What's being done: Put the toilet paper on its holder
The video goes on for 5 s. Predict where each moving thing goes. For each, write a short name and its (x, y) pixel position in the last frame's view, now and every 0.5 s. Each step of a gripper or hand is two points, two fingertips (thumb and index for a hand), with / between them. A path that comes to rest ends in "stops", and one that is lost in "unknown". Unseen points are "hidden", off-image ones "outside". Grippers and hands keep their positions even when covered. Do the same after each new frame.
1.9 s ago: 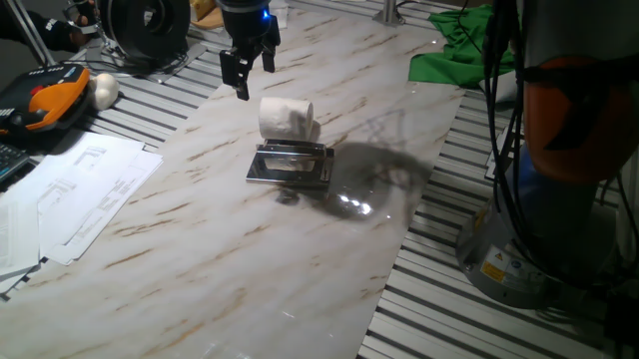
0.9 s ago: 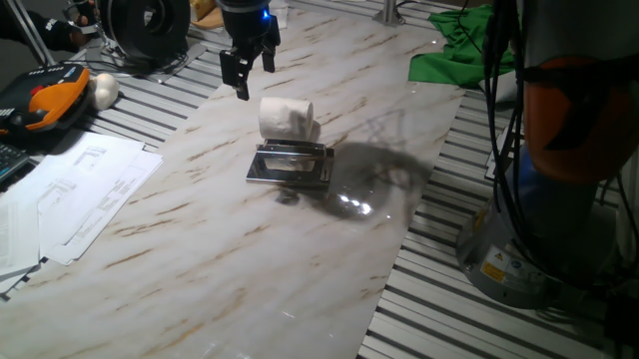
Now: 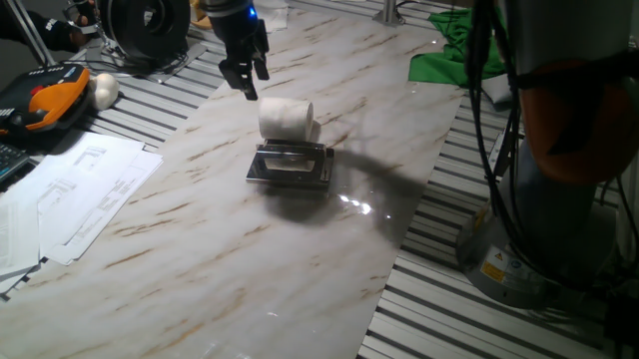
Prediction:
human hand: (82, 35)/(87, 40) (82, 35)/(87, 40) (82, 35)/(87, 40) (82, 35)/(87, 40) (81, 34)/(86, 39) (73, 26)/(79, 31) (52, 11)/(58, 17) outside outside outside (61, 4)/(68, 9)

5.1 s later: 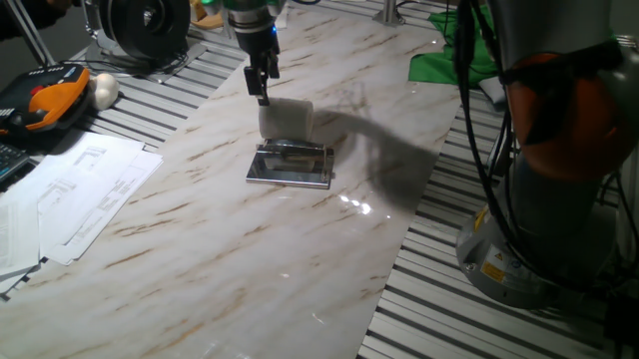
white toilet paper roll: (286, 119) (286, 119) (286, 119) (286, 119) (286, 119) (285, 119) (285, 120) (273, 108) (259, 103) (249, 110) (240, 117)
gripper: (266, 102)/(276, 76) (272, 110)/(281, 85) (276, 115)/(284, 91) (278, 120)/(285, 95) (281, 121)/(289, 97) (283, 123)/(289, 101) (283, 121)/(286, 105) (270, 106)/(274, 92) (249, 103)/(257, 88) (236, 113)/(245, 97) (232, 119)/(241, 104)

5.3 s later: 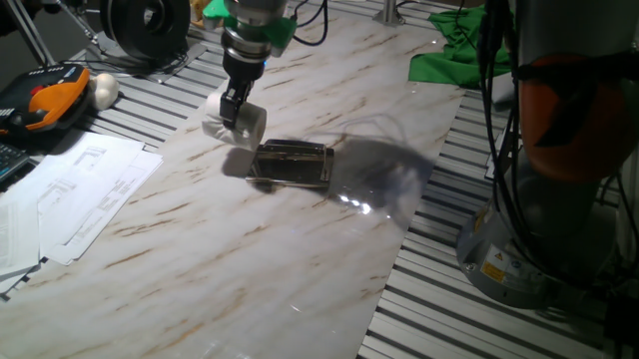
white toilet paper roll: (235, 122) (235, 124) (235, 126) (236, 128) (237, 130) (240, 134) (246, 137) (255, 137) (268, 140) (276, 142) (284, 143)
gripper: (231, 122)/(240, 107) (231, 125)/(240, 110) (232, 128)/(240, 112) (232, 132)/(241, 117) (234, 133)/(242, 117) (235, 136)/(243, 120) (242, 138)/(249, 122) (253, 139)/(260, 122) (265, 142)/(271, 125) (275, 144)/(281, 127) (284, 146)/(289, 129)

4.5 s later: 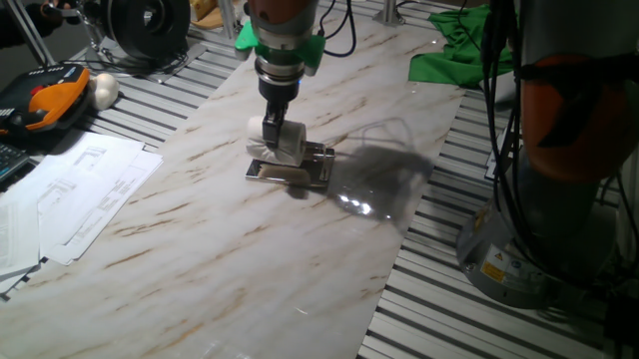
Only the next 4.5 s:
white toilet paper roll: (276, 142) (284, 143) (288, 144) (292, 145) (296, 148) stops
gripper: (275, 144)/(281, 127) (284, 146)/(289, 130) (288, 144)/(293, 127) (291, 148)/(297, 130) (288, 150)/(298, 123) (273, 144)/(287, 113) (260, 127)/(269, 108) (257, 117)/(260, 111) (252, 115)/(252, 115) (247, 115)/(247, 115)

